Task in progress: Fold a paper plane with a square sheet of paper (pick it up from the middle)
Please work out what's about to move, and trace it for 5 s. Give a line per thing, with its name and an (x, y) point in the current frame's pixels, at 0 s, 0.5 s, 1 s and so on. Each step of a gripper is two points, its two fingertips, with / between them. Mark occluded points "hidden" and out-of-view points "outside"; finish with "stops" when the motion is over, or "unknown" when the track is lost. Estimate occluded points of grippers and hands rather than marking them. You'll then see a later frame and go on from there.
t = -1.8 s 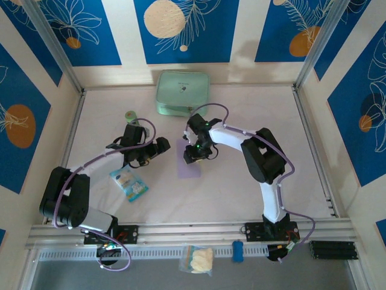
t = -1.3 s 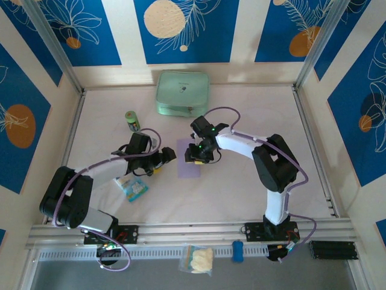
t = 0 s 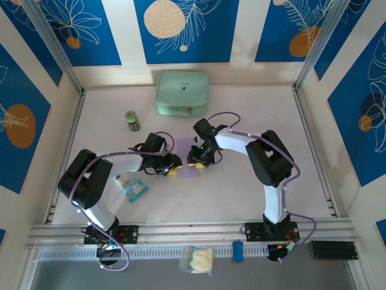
robot's left gripper: (176, 170)/(182, 166) (179, 169)/(184, 165) (180, 164)/(184, 161) (180, 162)/(183, 160) (181, 161)/(181, 161) (181, 160)/(181, 160) (181, 159)/(181, 159) (180, 160)/(181, 160) (173, 153)/(178, 149) (179, 152)/(182, 150) (181, 155)/(183, 154)
robot's right gripper: (191, 165)/(197, 166) (191, 165)/(197, 166) (191, 165)/(198, 166) (191, 165)/(198, 166) (190, 160)/(200, 160) (186, 169)/(195, 160) (180, 176)/(185, 164) (183, 167)/(185, 163) (186, 170)/(186, 170) (187, 172)/(187, 172) (188, 168)/(188, 168)

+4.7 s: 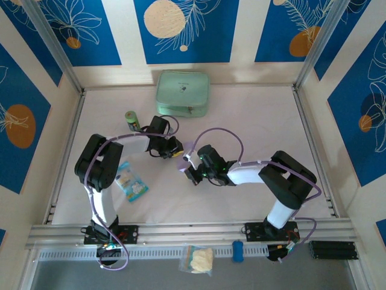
robot's left gripper: (180, 153)/(183, 152) (181, 155)/(183, 154) (182, 155)/(184, 155) (182, 155)/(184, 155) (182, 155)/(184, 155) (183, 155)/(184, 155) (182, 155)/(184, 154) (179, 157)/(181, 156) (186, 162)/(187, 162) stops
robot's right gripper: (187, 171)/(187, 171) (190, 167)/(190, 167) (190, 166)/(190, 166) stops

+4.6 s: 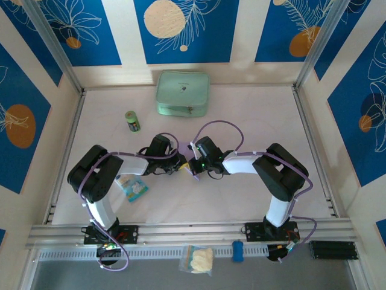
robot's right gripper: (192, 164)/(192, 164) (192, 164)/(192, 164) (192, 164)/(192, 164) (193, 164)/(199, 162) (194, 164)/(197, 164) (189, 171)/(191, 171) (191, 174)/(192, 174) stops

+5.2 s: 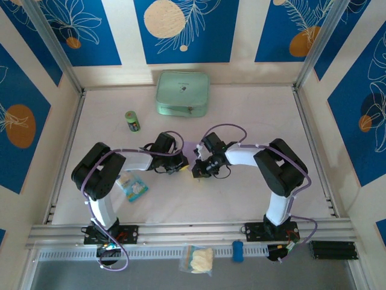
robot's left gripper: (187, 165)/(188, 165) (187, 165)/(188, 165) (187, 165)/(188, 165) (189, 163)/(190, 162) (190, 166)/(191, 166) (186, 164)/(187, 164) (171, 154)/(173, 154) (166, 156)/(172, 152) (175, 161)/(180, 157) stops
robot's right gripper: (194, 177)/(195, 177) (199, 178)/(200, 178) (194, 172)/(195, 172) (196, 174)/(196, 174) (196, 174)/(196, 174) (196, 173)/(196, 173) (196, 171)/(197, 171) (192, 157)/(196, 156) (193, 161)/(198, 162) stops

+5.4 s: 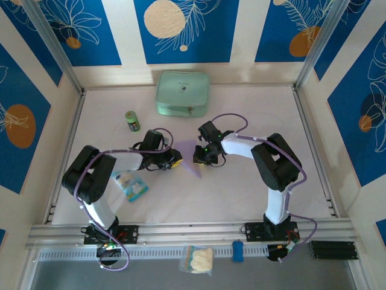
robot's left gripper: (180, 162)/(182, 160) (183, 159)/(183, 159) (185, 156)/(185, 156) (184, 157)/(184, 157) (184, 157)/(185, 156) (177, 154)/(181, 149) (180, 159)/(183, 155) (183, 158)/(186, 155) stops

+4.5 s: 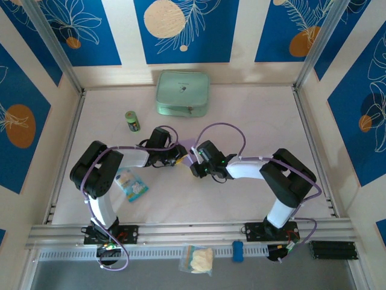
robot's left gripper: (182, 159)/(187, 155) (182, 159)/(187, 155) (182, 159)/(187, 155) (182, 160)/(186, 156) (180, 159)/(184, 156) (184, 159)/(188, 156) (185, 160)/(190, 156) (185, 161)/(193, 157) (185, 161)/(193, 156) (187, 152)/(192, 149) (193, 152)/(195, 150)
robot's right gripper: (194, 168)/(199, 166) (196, 165)/(200, 163) (197, 164)/(198, 164) (196, 165)/(196, 165) (197, 164)/(197, 164) (197, 164)/(197, 164) (197, 163)/(197, 163) (196, 163)/(198, 163) (198, 163)/(198, 163) stops

